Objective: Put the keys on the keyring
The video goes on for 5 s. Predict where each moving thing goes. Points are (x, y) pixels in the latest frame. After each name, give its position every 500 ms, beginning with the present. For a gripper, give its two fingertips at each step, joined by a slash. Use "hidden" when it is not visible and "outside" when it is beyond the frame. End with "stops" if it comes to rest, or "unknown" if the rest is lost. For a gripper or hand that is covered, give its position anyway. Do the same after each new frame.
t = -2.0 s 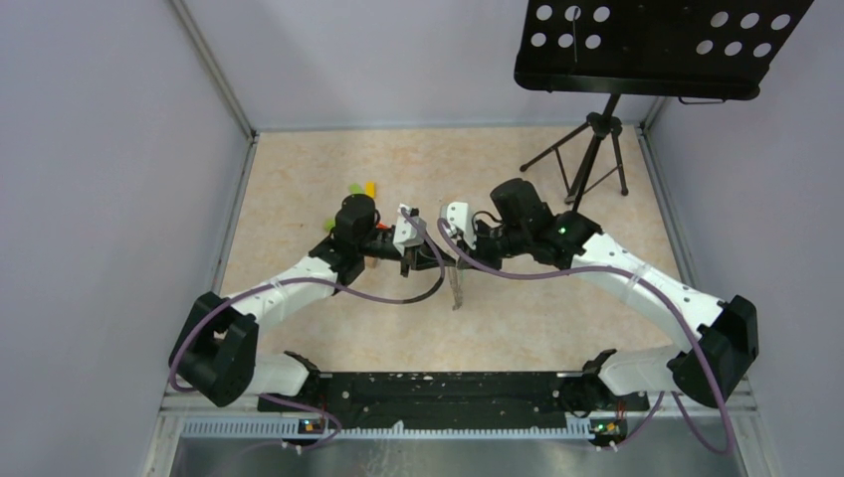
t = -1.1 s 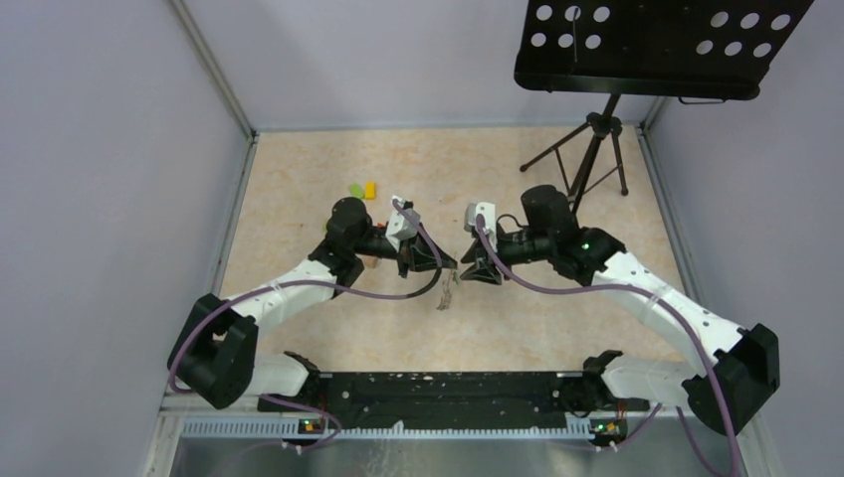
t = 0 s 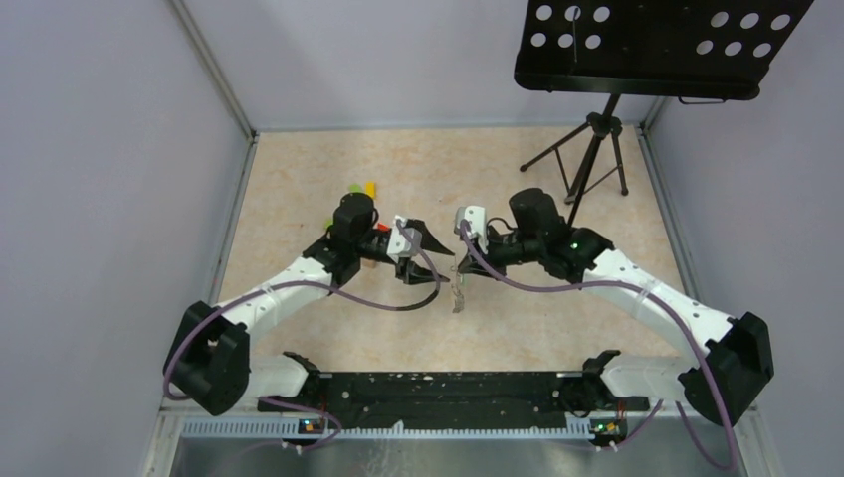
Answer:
left gripper: (455, 254)/(450, 281) (447, 278)/(433, 312) (446, 280)/(432, 313) (449, 275)/(439, 304) (455, 271)/(449, 293) (459, 275)/(455, 290) (461, 276)/(458, 284) (462, 277)/(460, 281) (462, 274)/(460, 278) (463, 271)/(462, 275) (465, 268)/(464, 272)

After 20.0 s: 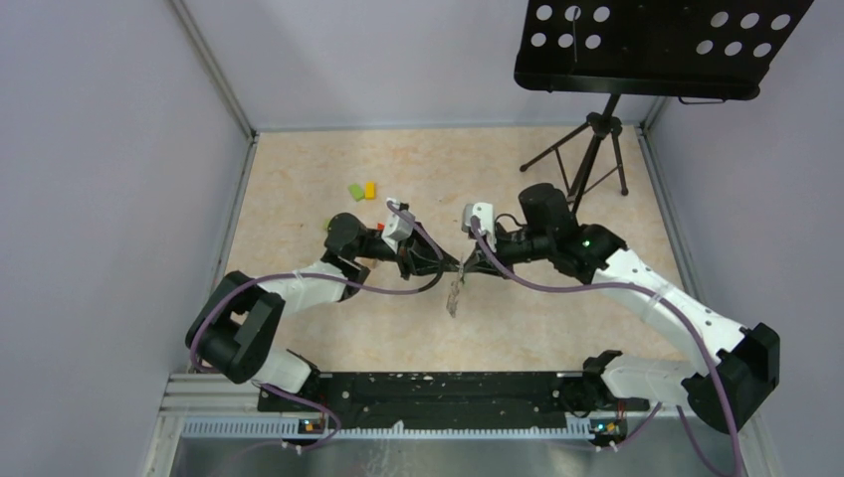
left gripper: (459, 262)/(458, 271) (446, 248)/(446, 282) (446, 256)/(444, 281) (448, 259)/(448, 279) (453, 266)/(451, 275) (454, 268)/(453, 273) (457, 271)/(456, 275) (458, 271)/(456, 275) (458, 270)/(456, 274) (458, 270)/(456, 274) (462, 249)/(458, 270)

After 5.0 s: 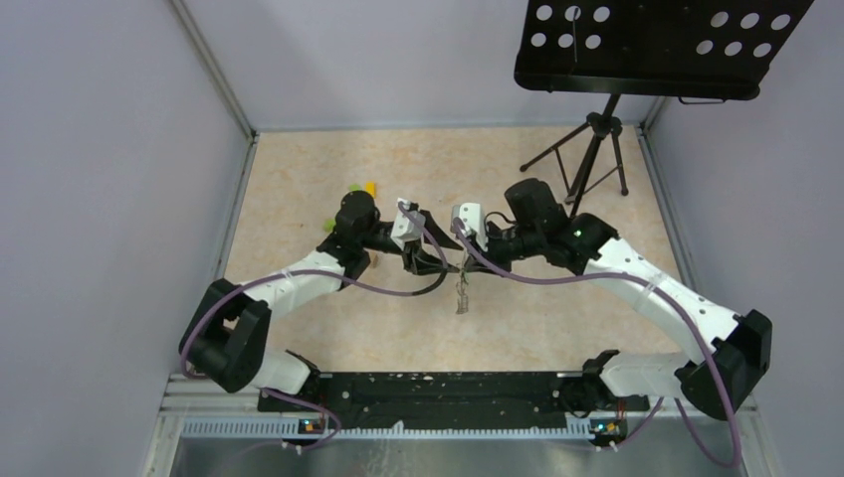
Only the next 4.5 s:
left gripper: (463, 248)/(458, 270) (460, 256)/(455, 276) (460, 259)/(457, 271) (462, 263)/(460, 268) (462, 264)/(461, 268) (459, 267)/(458, 271) stops
right gripper: (464, 266)/(464, 270) (464, 265)/(466, 269) (464, 265)/(466, 269) (464, 265)/(466, 269) (466, 261)/(467, 268) (472, 250)/(470, 264) (466, 254)/(466, 272) (461, 261)/(461, 274) (459, 265)/(460, 275) (458, 269)/(459, 275)

